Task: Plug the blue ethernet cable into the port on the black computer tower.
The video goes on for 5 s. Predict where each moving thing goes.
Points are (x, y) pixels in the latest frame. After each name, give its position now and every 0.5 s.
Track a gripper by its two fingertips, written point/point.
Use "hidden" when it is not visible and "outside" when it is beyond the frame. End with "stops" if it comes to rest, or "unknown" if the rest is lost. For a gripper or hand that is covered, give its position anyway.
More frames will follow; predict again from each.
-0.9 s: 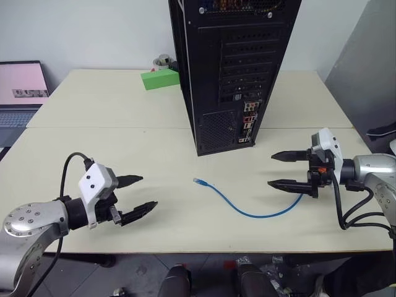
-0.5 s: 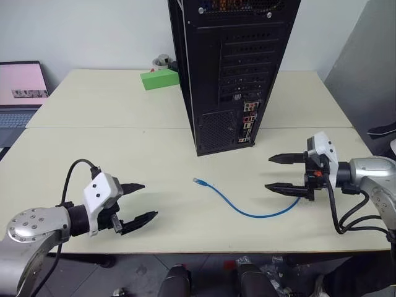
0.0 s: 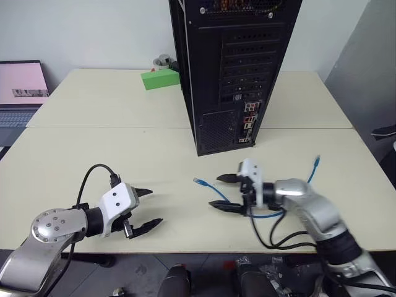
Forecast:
blue ethernet cable: (265, 197) (265, 197) (265, 196) (258, 191) (256, 190) (255, 189) (255, 189) (256, 190) (256, 191) (256, 191) (260, 195)
left gripper: (153, 192)/(163, 219) (154, 189)/(165, 217) (157, 182)/(168, 207) (175, 179)/(184, 204) (182, 183)/(187, 200) (183, 189)/(187, 195) (183, 189)/(185, 198) (188, 181)/(191, 197) (188, 190)/(189, 205) (188, 192)/(190, 201) (196, 193)/(194, 200)
right gripper: (217, 178)/(209, 203) (218, 182)/(211, 200) (218, 186)/(216, 193) (213, 188)/(213, 192) (212, 189)/(212, 193) (212, 190)/(212, 193) (213, 191)/(213, 194) (214, 192)/(214, 196) (214, 194)/(214, 197) (214, 196)/(214, 199) (221, 186)/(219, 199)

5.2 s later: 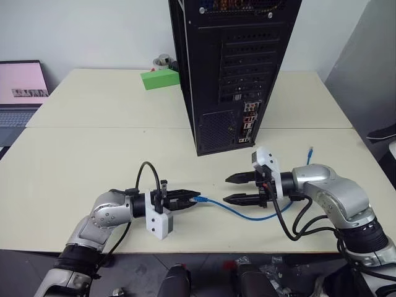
blue ethernet cable: (263, 198) (265, 192) (265, 192) (267, 193) (273, 186) (282, 170) (286, 166) (286, 167) (286, 167) (285, 166) (282, 165)
left gripper: (200, 194)/(197, 201) (202, 183)/(198, 191) (202, 181)/(198, 189) (196, 178)/(195, 191) (189, 162)/(199, 179) (195, 139)/(219, 152) (201, 143)/(230, 153) (205, 148)/(235, 158) stops
right gripper: (225, 180)/(223, 199) (207, 183)/(200, 201) (204, 186)/(199, 197) (207, 185)/(205, 191) (222, 169)/(220, 173) (243, 135)/(240, 139) (249, 123)/(247, 127) (250, 124)/(248, 127) (250, 123)/(247, 127) (249, 122)/(246, 126) (243, 118)/(241, 125)

